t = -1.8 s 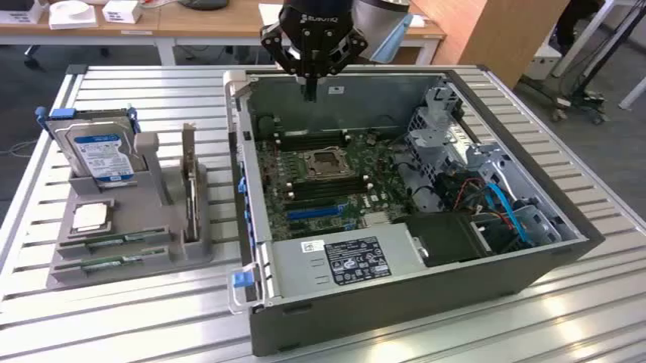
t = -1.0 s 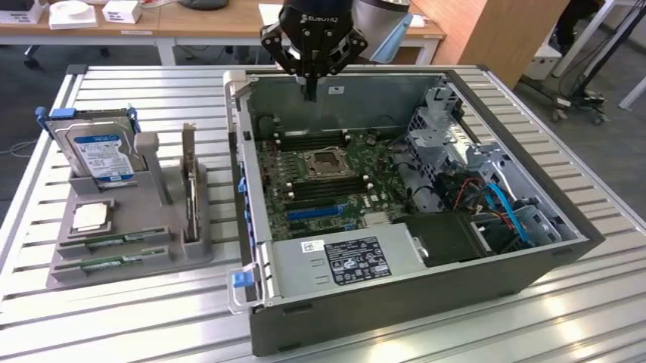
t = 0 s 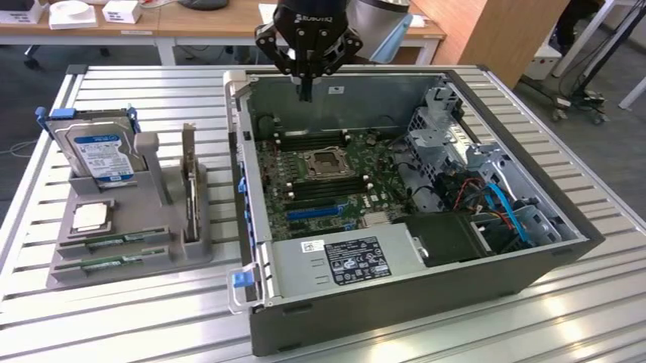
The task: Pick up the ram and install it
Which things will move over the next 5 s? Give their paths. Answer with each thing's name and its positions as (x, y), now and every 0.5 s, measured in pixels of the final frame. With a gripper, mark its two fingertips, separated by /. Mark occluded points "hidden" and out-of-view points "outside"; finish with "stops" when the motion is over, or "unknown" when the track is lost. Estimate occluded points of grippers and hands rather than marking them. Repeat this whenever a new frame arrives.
gripper: (305, 97)/(305, 97) (293, 97)/(293, 97) (279, 98)/(279, 98) (264, 98)/(264, 98) (250, 99)/(249, 99) (235, 100)/(235, 100) (220, 100)/(220, 100) (205, 101)/(205, 101) (191, 102)/(191, 102) (176, 103)/(176, 103) (162, 103)/(162, 103)

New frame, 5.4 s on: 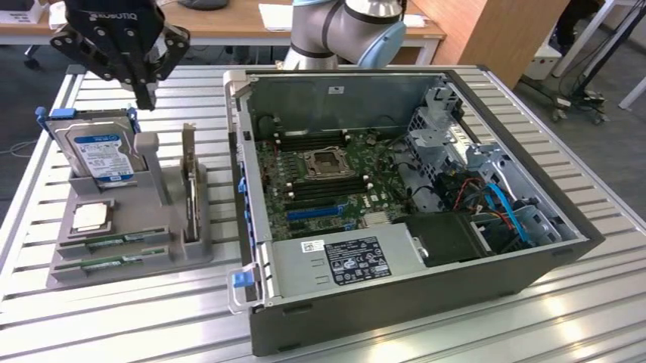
gripper: (151, 104)/(151, 104) (137, 105)/(137, 105) (124, 106)/(123, 106) (111, 106)/(111, 106) (100, 107)/(100, 107) (100, 107)/(100, 107) (99, 110)/(99, 110) (98, 114)/(98, 114) (96, 119)/(96, 119) stops

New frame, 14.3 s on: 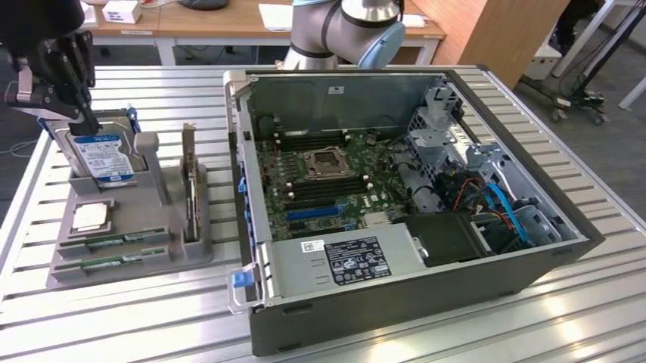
gripper: (87, 131)/(87, 131) (87, 131)/(87, 131) (88, 132)/(88, 132) (88, 132)/(88, 132) (88, 132)/(88, 132) (89, 129)/(86, 135) (91, 124)/(84, 140) stops

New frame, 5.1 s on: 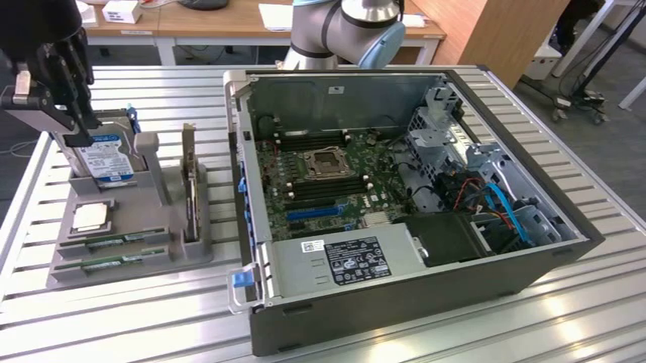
gripper: (88, 127)/(82, 143) (88, 128)/(82, 144) (90, 132)/(84, 148) (93, 137)/(87, 153) (95, 141)/(89, 157) (94, 142)/(88, 158) (91, 145)/(85, 161) (90, 148)/(83, 164) (90, 148)/(84, 165) (92, 153)/(86, 170) (95, 158)/(89, 174)

